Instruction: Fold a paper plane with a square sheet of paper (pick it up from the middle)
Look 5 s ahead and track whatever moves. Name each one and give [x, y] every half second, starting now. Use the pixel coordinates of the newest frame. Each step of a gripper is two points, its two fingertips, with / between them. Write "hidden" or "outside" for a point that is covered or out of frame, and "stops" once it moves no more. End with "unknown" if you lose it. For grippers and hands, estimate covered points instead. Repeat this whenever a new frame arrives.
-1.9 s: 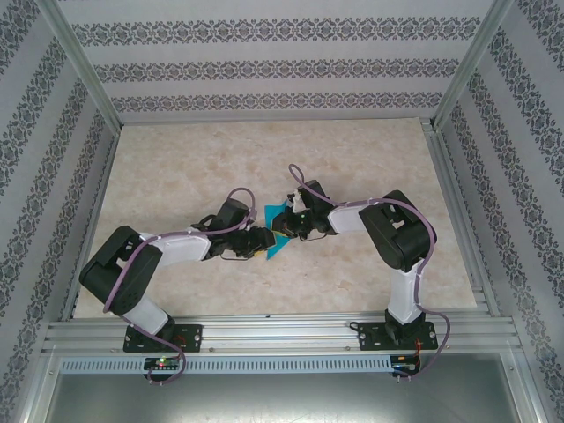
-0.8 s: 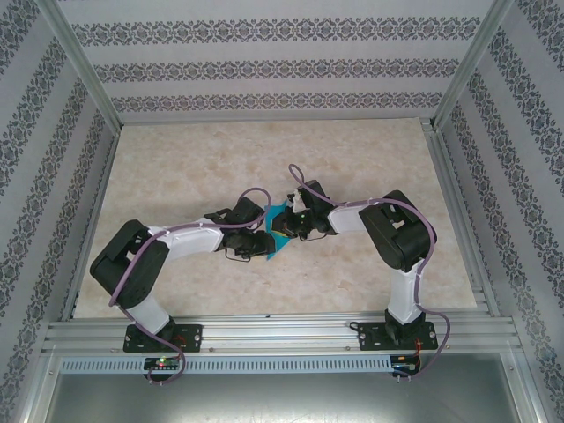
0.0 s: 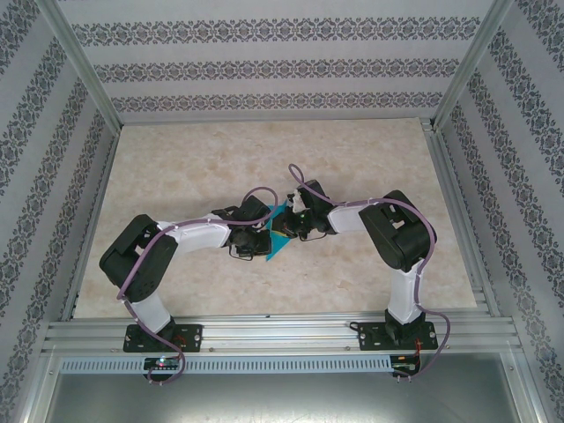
robot's left gripper: [265, 252]/[268, 251] [261, 259]/[262, 259] [278, 245]/[279, 245] [274, 250]/[275, 250] [267, 258]/[268, 258] [257, 257]/[259, 256] [266, 254]/[267, 254] stops
robot's right gripper: [272, 229]/[274, 230] [272, 229]/[275, 231] [272, 230]/[274, 231] [272, 230]/[274, 231] [270, 233]/[272, 234] [272, 234]/[273, 236] [273, 234]/[274, 236] [277, 232]/[280, 234] [270, 233]/[271, 234] [277, 233]/[278, 234] [295, 220]/[297, 221]

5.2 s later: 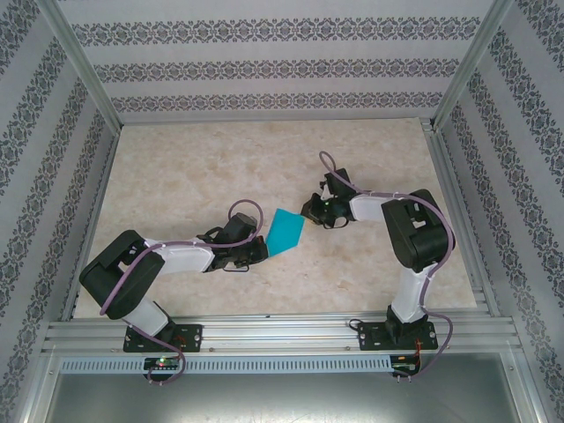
robot's left gripper: [265, 254]/[265, 254] [265, 254]/[265, 254] [265, 254]/[265, 254] [268, 242]/[271, 241] [267, 252]/[270, 250] [250, 267]/[253, 266] [250, 247]/[261, 244] [265, 236]/[278, 235] [265, 240]/[275, 240] stops
robot's right gripper: [303, 215]/[304, 216] [297, 204]/[299, 204] [280, 230]/[280, 231] [280, 231]/[281, 231] [281, 232]/[281, 232] [281, 232]/[282, 233] [280, 238]/[284, 238] [294, 245]/[304, 249] [292, 242]/[301, 248] [291, 241]/[300, 247] [286, 238]/[294, 244]

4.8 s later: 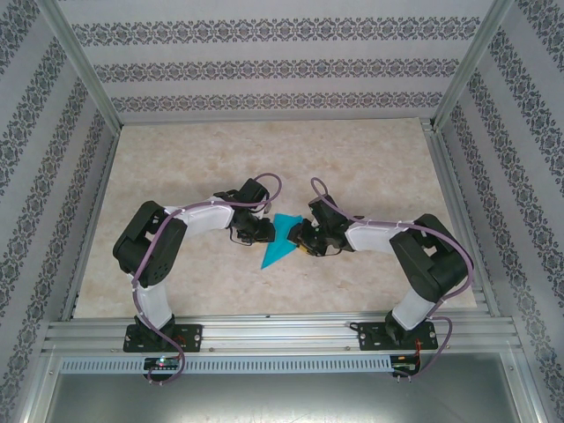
turquoise folded paper: [283, 238] [279, 235] [280, 235] [283, 235] [284, 234] [302, 222] [292, 226] [275, 234] [271, 236] [272, 234] [273, 230]
robot's left gripper: [265, 241]/[272, 241] [266, 241]/[271, 241] [265, 241]/[270, 241] [266, 241]/[271, 241] [265, 241]/[271, 240] [252, 230]/[259, 230] [213, 223]/[223, 220] [207, 226]/[218, 222] [215, 234]/[226, 230] stops
robot's right gripper: [289, 240]/[297, 246] [274, 224]/[283, 230] [273, 222]/[281, 227] [276, 226]/[284, 232] [281, 227]/[284, 229] [298, 210]/[298, 210] [292, 219]/[294, 218] [262, 229]/[281, 225] [271, 241]/[295, 235] [273, 252]/[288, 246] [292, 226]/[296, 224]

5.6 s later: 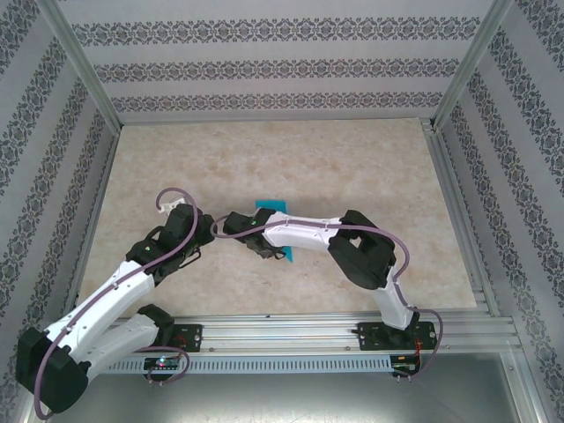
robot's left gripper: [197, 228]/[210, 222] [203, 232]/[217, 226] [235, 236]/[248, 231] [238, 240]/[251, 234] [240, 236]/[253, 231] [245, 236]/[259, 230] [257, 232]/[270, 225] [263, 226]/[269, 221] [264, 222]/[264, 222] stops
robot's right gripper: [275, 244]/[285, 236] [273, 234]/[282, 232] [274, 236]/[276, 236] [269, 237]/[271, 237] [274, 238]/[277, 238] [279, 242]/[281, 243] [279, 242]/[281, 243] [279, 242]/[281, 243] [283, 232]/[290, 233] [267, 255]/[278, 245] [273, 249]/[279, 243]

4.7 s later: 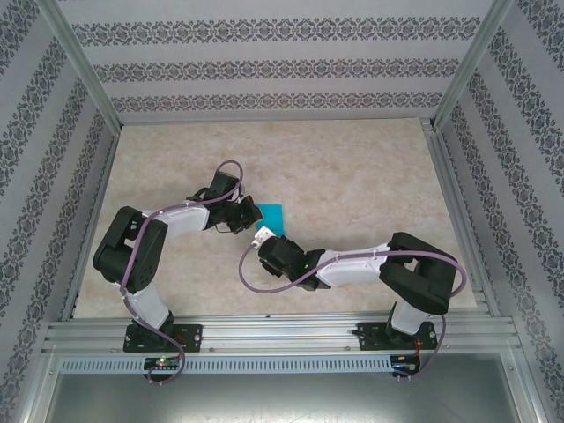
robot's left gripper: [261, 219]/[262, 218] [261, 219]/[261, 219] [251, 220]/[261, 213] [232, 216]/[245, 207] [240, 221]/[253, 213] [250, 223]/[261, 217] [265, 228]/[275, 223] [273, 227]/[283, 223] [274, 225]/[284, 221] [274, 225]/[285, 220] [277, 221]/[288, 217]
robot's right gripper: [268, 254]/[278, 243] [274, 248]/[278, 244] [274, 246]/[274, 245] [277, 245]/[277, 245] [279, 244]/[279, 244] stops

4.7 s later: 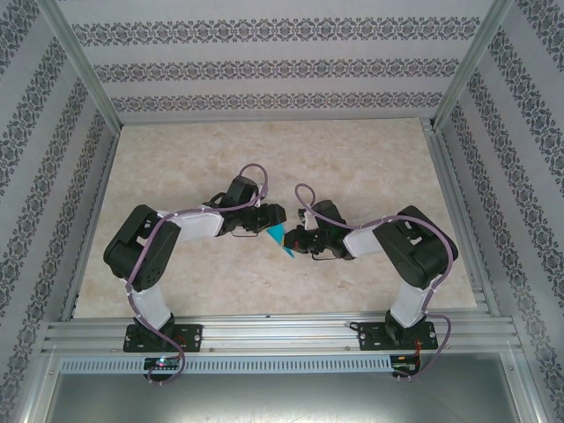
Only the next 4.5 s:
robot's right gripper: [283, 243]/[283, 243] [282, 241]/[282, 241] [283, 240]/[283, 240] [285, 239]/[288, 242] [287, 243]/[290, 245] [291, 246]/[296, 248] [280, 241]/[280, 241] [281, 244]/[281, 244] [284, 249]/[285, 249] [292, 257]/[293, 258]

